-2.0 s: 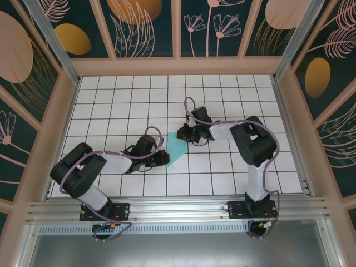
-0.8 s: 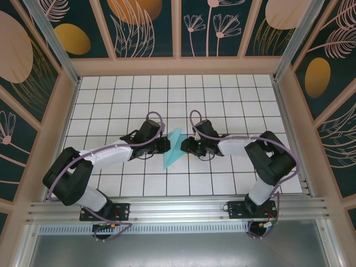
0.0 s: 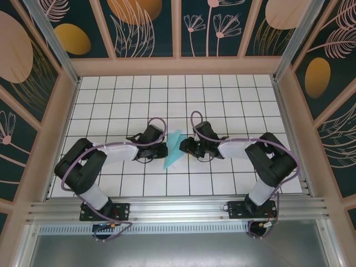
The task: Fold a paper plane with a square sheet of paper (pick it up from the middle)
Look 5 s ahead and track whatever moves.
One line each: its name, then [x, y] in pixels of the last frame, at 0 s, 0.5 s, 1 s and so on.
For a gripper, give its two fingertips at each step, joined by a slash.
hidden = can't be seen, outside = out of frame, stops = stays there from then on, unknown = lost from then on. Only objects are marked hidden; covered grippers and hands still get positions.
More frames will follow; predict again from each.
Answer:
turquoise folded paper: [175, 147] [175, 147] [175, 147] [175, 147] [175, 147] [177, 146] [187, 141] [197, 137] [188, 150] [177, 150] [175, 149]
robot's left gripper: [165, 153]/[166, 153] [165, 153]/[167, 153] [165, 153]/[167, 153] [165, 153]/[167, 153] [165, 153]/[167, 153] [165, 153]/[167, 153] [163, 151]/[167, 150] [139, 141]/[145, 138] [122, 142]/[130, 138] [126, 145]/[135, 141] [144, 152]/[152, 148]
robot's right gripper: [181, 148]/[186, 151] [182, 148]/[187, 151] [179, 147]/[184, 150] [174, 144]/[180, 147] [174, 146]/[178, 148] [173, 146]/[175, 147] [174, 143]/[174, 143] [195, 131]/[196, 131] [184, 148]/[186, 147] [164, 149]/[177, 146] [183, 149]/[184, 149]

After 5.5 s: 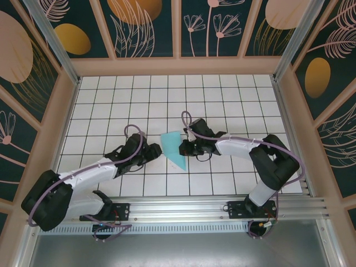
robot's left gripper: [151, 154]/[159, 150] [157, 153]/[165, 149] [164, 150]/[172, 145] [172, 149]/[176, 146] [174, 148]/[174, 148] [174, 147]/[174, 147] [174, 147]/[174, 147] [174, 147]/[174, 147] [172, 148]/[174, 146] [164, 139]/[171, 133] [159, 141]/[167, 136]
robot's right gripper: [180, 152]/[181, 152] [185, 155]/[186, 155] [185, 155]/[186, 155] [185, 155]/[186, 155] [184, 152]/[188, 152] [183, 163]/[189, 159] [179, 163]/[184, 157] [179, 158]/[181, 156] [180, 156]/[181, 156] [181, 157]/[181, 157] [184, 155]/[185, 155]

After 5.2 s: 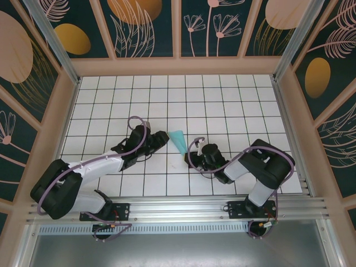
robot's left gripper: [160, 142]/[167, 137] [163, 145]/[169, 141] [176, 143]/[180, 141] [178, 143]/[181, 141] [179, 144]/[182, 141] [178, 141]/[183, 138] [178, 139]/[183, 136] [184, 140]/[189, 137] stops

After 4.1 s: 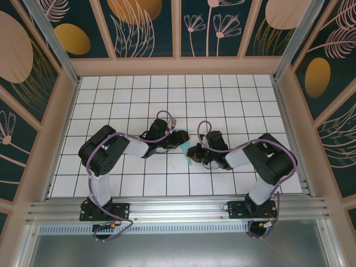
robot's right gripper: [186, 154]/[186, 154] [186, 154]/[188, 155] [189, 156]/[192, 158] [190, 156]/[191, 157] [189, 159]/[189, 159] [188, 159]/[189, 159] [187, 160]/[190, 161] [188, 160]/[189, 160] [188, 161]/[189, 161] [190, 156]/[191, 156] [185, 157]/[185, 157]

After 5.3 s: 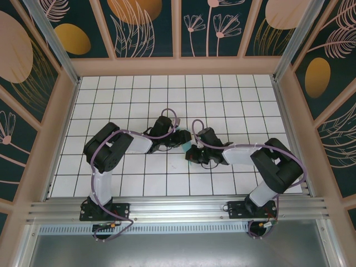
robot's left gripper: [187, 140]/[192, 138] [188, 140]/[192, 138] [188, 140]/[192, 138] [188, 141]/[192, 138] [188, 141]/[192, 139] [188, 140]/[193, 138] [188, 136]/[194, 134] [184, 145]/[189, 144] [187, 141]/[192, 139] [183, 134]/[188, 132] [175, 126]/[180, 124]
robot's right gripper: [186, 157]/[186, 158] [188, 159]/[188, 159] [190, 163]/[191, 163] [193, 164]/[193, 164] [186, 155]/[186, 155] stops

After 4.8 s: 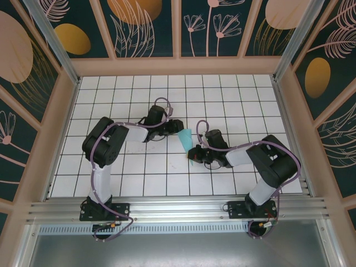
robot's left gripper: [178, 128]/[183, 127] [172, 123]/[177, 121] [190, 136]/[195, 134] [192, 136]/[197, 134] [191, 136]/[196, 134] [191, 136]/[196, 134] [191, 136]/[195, 134] [191, 136]/[196, 135] [191, 136]/[196, 134] [190, 134]/[195, 132] [187, 128]/[192, 126]
robot's right gripper: [188, 157]/[188, 157] [187, 157]/[188, 157] [187, 157]/[187, 157] [187, 157]/[187, 157] [189, 155]/[189, 155] [189, 158]/[189, 158] [193, 166]/[194, 166] [188, 154]/[188, 154] [188, 157]/[189, 158] stops

